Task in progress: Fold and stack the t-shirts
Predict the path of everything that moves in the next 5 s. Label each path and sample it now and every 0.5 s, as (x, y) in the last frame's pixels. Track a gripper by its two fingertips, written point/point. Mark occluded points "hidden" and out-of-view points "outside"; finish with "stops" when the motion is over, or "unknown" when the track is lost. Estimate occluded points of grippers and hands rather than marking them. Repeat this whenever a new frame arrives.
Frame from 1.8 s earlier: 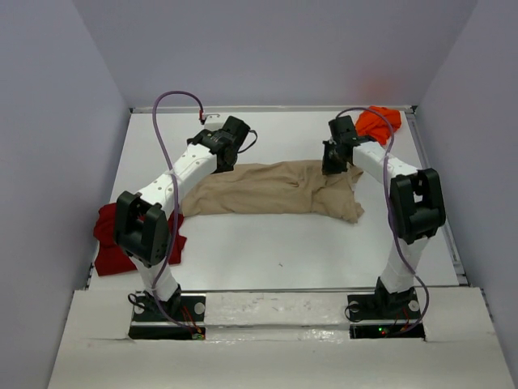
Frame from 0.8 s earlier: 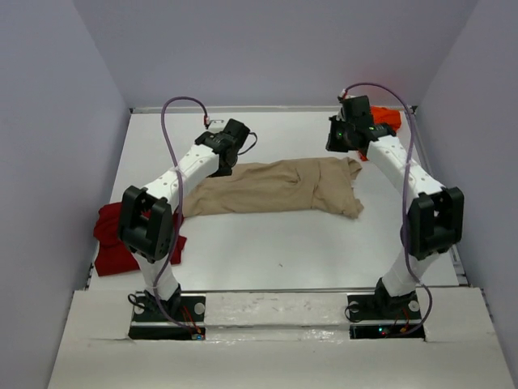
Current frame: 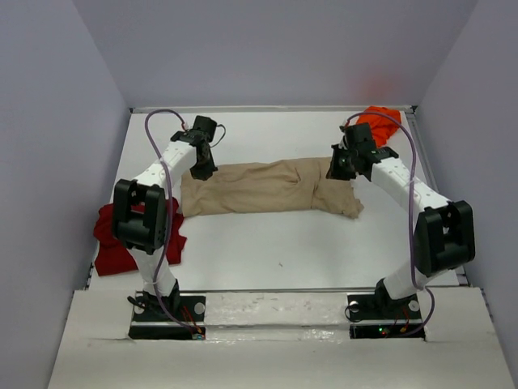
tan t-shirt: (274, 187) (274, 187) (275, 187) (275, 186) (269, 183) (266, 186) (271, 197) (276, 199) (277, 193) stops
robot's left gripper: (205, 179)/(205, 179) (202, 192)/(202, 192) (208, 195)/(208, 195) (208, 194)/(208, 194) (211, 202)/(211, 202) (236, 224)/(236, 224) (259, 263)/(259, 263) (277, 271)/(277, 271) (281, 242)/(281, 242) (261, 171)/(261, 171) (262, 146)/(262, 146)
robot's right gripper: (327, 177)/(327, 177) (327, 177)/(327, 177) (328, 181)/(328, 181) (331, 193)/(331, 193) (323, 178)/(323, 178) (310, 160)/(310, 160) (306, 153)/(306, 153) (305, 146)/(305, 146) (299, 138)/(315, 136) (314, 121)/(314, 121) (309, 182)/(309, 182)

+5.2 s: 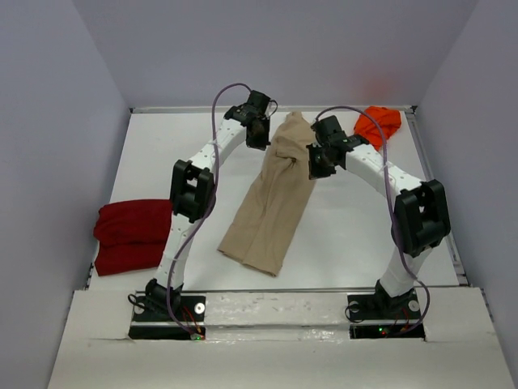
tan t-shirt: (278, 193) (278, 193) (274, 193) (270, 193) (266, 194) (263, 199) (262, 199) (262, 199) (262, 199) (260, 200) (259, 204)
robot's left gripper: (265, 149)/(265, 149) (285, 147)/(285, 147) (294, 161)/(294, 161) (281, 161)/(281, 161) (270, 164)/(270, 164) (265, 169)/(265, 169) (276, 153)/(276, 153) (271, 149)/(271, 149) (269, 154)/(269, 154) (267, 159)/(267, 159) (261, 162)/(261, 162)
robot's right gripper: (309, 178)/(309, 178) (312, 183)/(312, 183) (318, 179)/(318, 179) (327, 177)/(327, 177) (321, 185)/(321, 185) (300, 191)/(300, 191) (284, 184)/(284, 184) (260, 226)/(260, 226) (262, 253)/(262, 253) (264, 264)/(264, 264) (280, 269)/(280, 269)

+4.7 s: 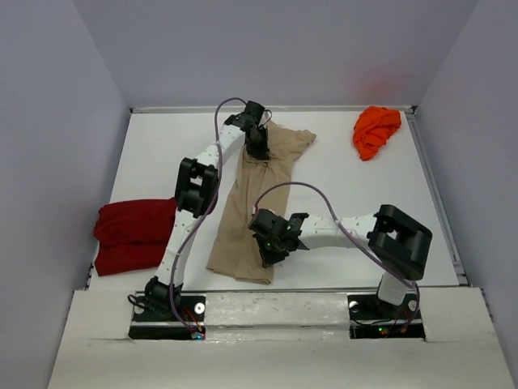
robot's left gripper: (266, 159)/(266, 159) (254, 164)/(254, 164) (253, 161)/(253, 161) (244, 141)/(264, 139) (254, 128)/(277, 128) (254, 129)/(276, 128) (241, 181)/(259, 180) (240, 229)/(254, 226) (238, 242)/(251, 239) (228, 270)/(240, 264) (227, 273)/(240, 265)
robot's right gripper: (265, 265)/(265, 265) (286, 270)/(286, 270) (281, 267)/(283, 267) (274, 259)/(287, 255) (276, 257)/(283, 254) (249, 225)/(249, 225) (310, 222)/(325, 220) (295, 256)/(308, 254) stops

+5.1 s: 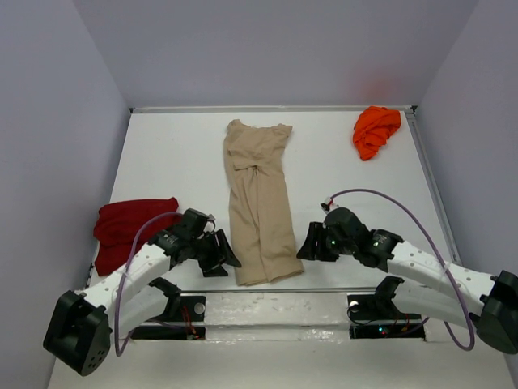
robot's left gripper: (228, 272)/(240, 264) (238, 274)/(250, 268) (235, 280)/(247, 273) (244, 280)/(252, 275) (248, 278)/(250, 277) (242, 279)/(253, 274) (238, 280)/(256, 270) (238, 285)/(250, 277) (236, 281)/(250, 274) (233, 274)/(248, 266) (230, 281)/(244, 274)

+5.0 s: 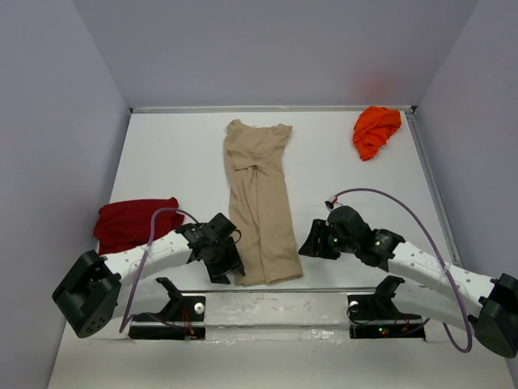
tan t-shirt: (261, 203) (261, 203) (261, 203) (261, 203) (261, 203) (260, 197) (259, 185) (259, 178) stops
robot's left gripper: (229, 281)/(244, 273) (244, 274)/(247, 272) (244, 273)/(246, 272) (245, 273)/(247, 272) (245, 273)/(247, 272) (243, 261)/(245, 260) (248, 233)/(250, 233) (241, 209)/(242, 208) (240, 202)/(241, 201) (240, 198)/(241, 197) (238, 195)/(239, 194)
robot's right gripper: (298, 253)/(308, 254) (299, 253)/(308, 254) (300, 262)/(311, 264) (296, 268)/(307, 269) (292, 271)/(293, 271) (294, 262)/(294, 262) (287, 232)/(287, 232) (295, 194)/(295, 194) (294, 193)/(294, 193) (292, 188)/(292, 188) (287, 182)/(287, 182)

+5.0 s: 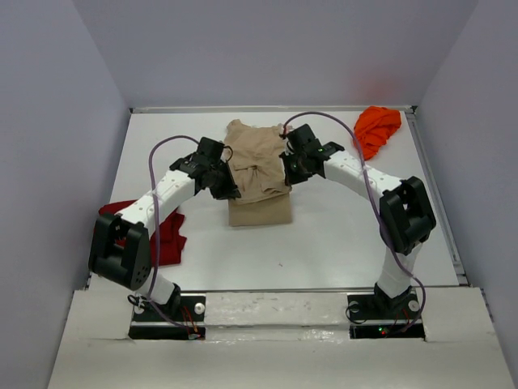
robot's left gripper: (238, 195)/(239, 195) (240, 195)/(241, 194) (229, 191)/(244, 183) (221, 184)/(239, 175) (236, 182)/(236, 182) (243, 202)/(243, 202) (248, 192)/(248, 192) (244, 191)/(244, 191) (235, 169)/(235, 169) (235, 172)/(235, 172) (239, 170)/(239, 170)
robot's right gripper: (287, 182)/(287, 182) (285, 180)/(285, 180) (282, 185)/(282, 185) (272, 164)/(285, 159) (294, 183)/(294, 183) (282, 202)/(282, 202) (275, 194)/(275, 194) (273, 189)/(273, 189) (273, 177)/(273, 177) (269, 162)/(273, 160) (283, 156)/(283, 156)

